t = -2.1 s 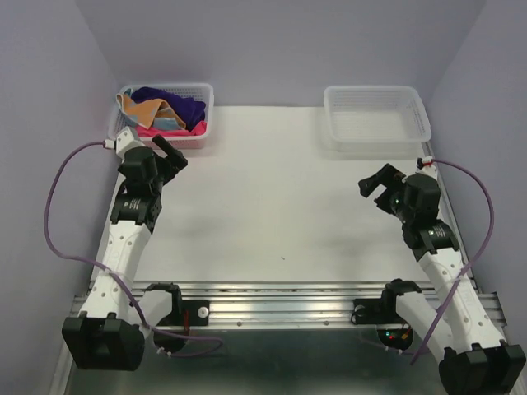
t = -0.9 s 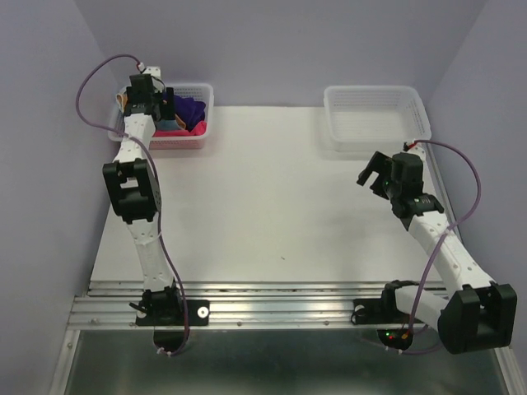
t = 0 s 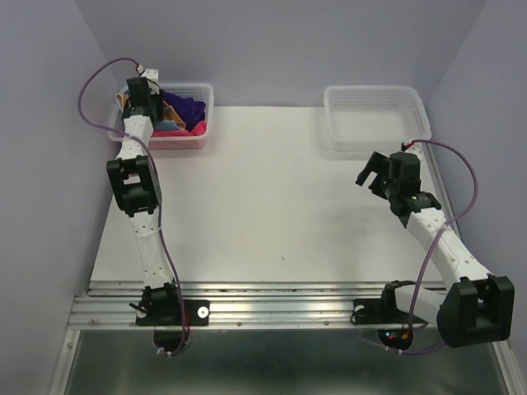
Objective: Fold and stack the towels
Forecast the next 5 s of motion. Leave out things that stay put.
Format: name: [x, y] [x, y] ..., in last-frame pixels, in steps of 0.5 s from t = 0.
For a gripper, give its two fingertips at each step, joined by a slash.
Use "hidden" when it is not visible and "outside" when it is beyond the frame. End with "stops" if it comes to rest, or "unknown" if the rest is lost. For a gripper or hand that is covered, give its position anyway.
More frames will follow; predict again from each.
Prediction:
orange polka-dot towel: [152, 113] [152, 113] [144, 82] [210, 73] [284, 119] [285, 173] [285, 184] [285, 184] [285, 184] [283, 183] [280, 182]
robot's left gripper: [145, 113]/[157, 113] [144, 105]/[144, 105] [113, 12]/[113, 12] outside [228, 75]/[228, 75] [200, 158]/[224, 148] [233, 193]/[258, 187] [242, 203]/[266, 198] [244, 203]/[268, 199] [275, 213]/[299, 214] [280, 217]/[300, 218]
robot's right gripper: [361, 174]/[385, 186] [360, 177]/[384, 188] [360, 168]/[384, 180] [360, 164]/[383, 176] [386, 167]/[409, 184] [355, 183]/[377, 194] [337, 216]/[359, 225] [332, 224]/[346, 226] [339, 220]/[339, 220] [336, 200]/[336, 200] [335, 201]/[335, 201]

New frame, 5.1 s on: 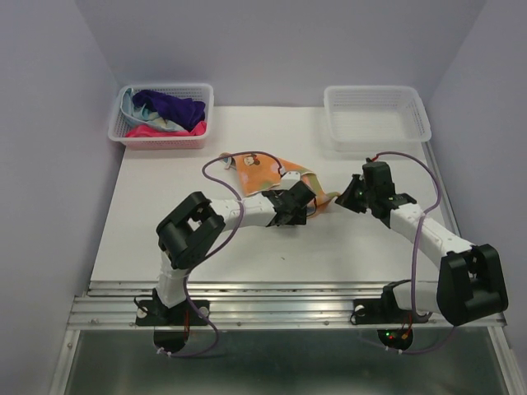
orange polka-dot towel: [279, 182] [278, 181] [277, 180] [282, 180] [281, 178] [279, 178] [307, 202] [296, 204] [273, 183] [268, 168] [272, 162]
robot's left gripper: [280, 217]/[299, 218] [286, 219]/[298, 220] [296, 216]/[296, 216] [283, 188]/[283, 188] [258, 131]/[258, 131] [228, 128]/[228, 128] [245, 159]/[245, 159] [246, 157]/[246, 157] [227, 121]/[227, 121] [225, 102]/[225, 102] [242, 95]/[242, 95]
robot's right gripper: [335, 201]/[335, 201] [335, 201]/[335, 201] [335, 202]/[335, 202] [323, 192]/[323, 192] [326, 138]/[326, 138] [353, 129]/[353, 129] [379, 165]/[379, 165] [354, 153]/[354, 153] [320, 127]/[320, 127] [303, 110]/[303, 110] [305, 102]/[305, 102]

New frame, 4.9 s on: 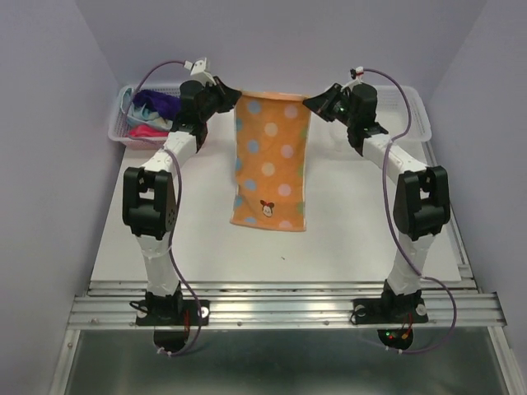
orange polka-dot towel: [270, 161] [275, 165] [273, 174] [272, 185] [272, 190] stops
robot's left gripper: [240, 92]/[240, 92] [246, 100]/[246, 100] [241, 125]/[241, 125] [237, 155]/[237, 155] [235, 171]/[235, 171] [234, 185]/[234, 185] [231, 202]/[232, 202] [215, 205]/[235, 195] [225, 155]/[247, 152] [234, 151]/[254, 152] [242, 154]/[250, 154]
robot's right gripper: [303, 102]/[303, 102] [305, 99]/[305, 99] [303, 133]/[303, 133] [295, 168]/[295, 168] [298, 188]/[298, 188] [295, 207]/[295, 207] [295, 219]/[295, 219] [292, 221]/[309, 230] [297, 178]/[319, 183] [307, 167]/[326, 169] [310, 168]/[322, 169]

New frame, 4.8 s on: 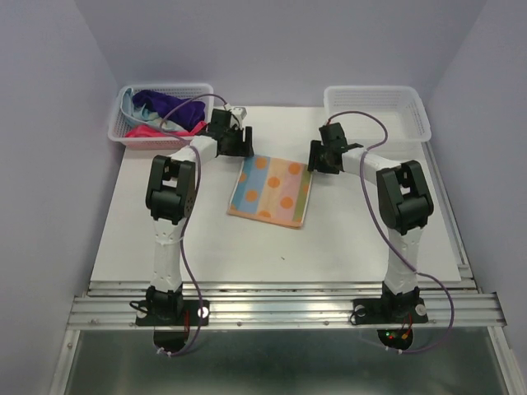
orange polka-dot towel: [271, 191] [271, 191] [271, 192] [270, 192] [269, 197] [267, 203] stops
robot's left gripper: [238, 153]/[254, 154] [247, 155]/[248, 155] [248, 158]/[248, 158] [246, 152]/[246, 152] [239, 164]/[239, 164] [235, 178]/[235, 178] [229, 197]/[229, 197] [229, 200]/[229, 200] [213, 208]/[234, 199] [205, 194]/[228, 186] [204, 195]/[226, 186]
robot's right gripper: [311, 168]/[325, 170] [311, 168]/[317, 168] [310, 168]/[310, 168] [308, 168]/[308, 168] [305, 185]/[305, 185] [298, 201]/[298, 201] [299, 214]/[299, 214] [300, 221]/[300, 221] [295, 227]/[313, 227] [294, 213]/[313, 218] [297, 214]/[303, 216]

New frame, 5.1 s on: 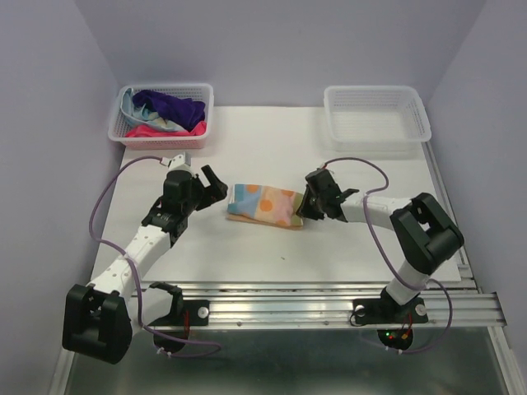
orange polka-dot towel: [265, 206] [282, 182] [299, 155] [317, 126] [334, 112] [351, 102] [360, 118] [364, 124] stops
robot's left gripper: [203, 195]/[226, 186] [198, 196]/[221, 187] [193, 198]/[216, 187] [193, 200]/[216, 190] [189, 197]/[213, 187] [187, 197]/[211, 186] [187, 193]/[211, 182] [186, 189]/[211, 178] [188, 181]/[212, 170] [169, 136]/[194, 123] [144, 129]/[164, 115]
robot's right gripper: [299, 213]/[300, 213] [304, 178]/[304, 178] [332, 127]/[332, 127] [340, 99]/[340, 99] [369, 90]/[369, 90] [384, 91]/[384, 91] [385, 113]/[385, 113] [390, 115]/[390, 115] [379, 119]/[403, 117] [365, 111]/[391, 110] [345, 121]/[371, 124]

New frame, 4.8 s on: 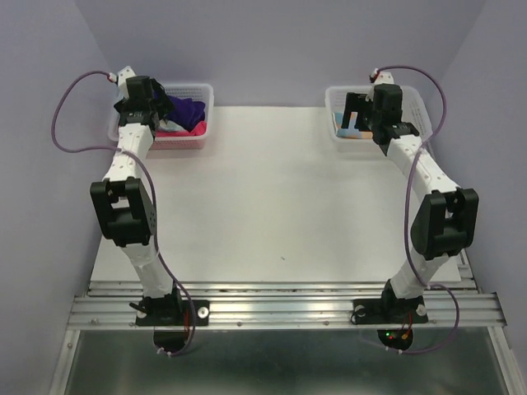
light blue polka-dot towel: [147, 114] [147, 114] [147, 115] [152, 111] [160, 98] [178, 88] [245, 100] [300, 153] [277, 189] [273, 190] [270, 190]
robot's left gripper: [144, 120]/[166, 106] [150, 127]/[170, 113] [157, 128]/[172, 116] [165, 123]/[165, 123] [163, 108]/[163, 108] [148, 22]/[148, 22] outside [284, 99]/[284, 99] [213, 207]/[231, 194] [192, 229]/[210, 210] [179, 224]/[195, 204]
robot's right gripper: [346, 117]/[372, 118] [346, 123]/[372, 126] [351, 125]/[378, 128] [353, 125]/[379, 128] [354, 122]/[381, 125] [357, 112]/[385, 117] [369, 125]/[396, 135] [377, 142]/[404, 153] [309, 178]/[333, 178] [263, 217]/[287, 212] [258, 209]/[268, 208]

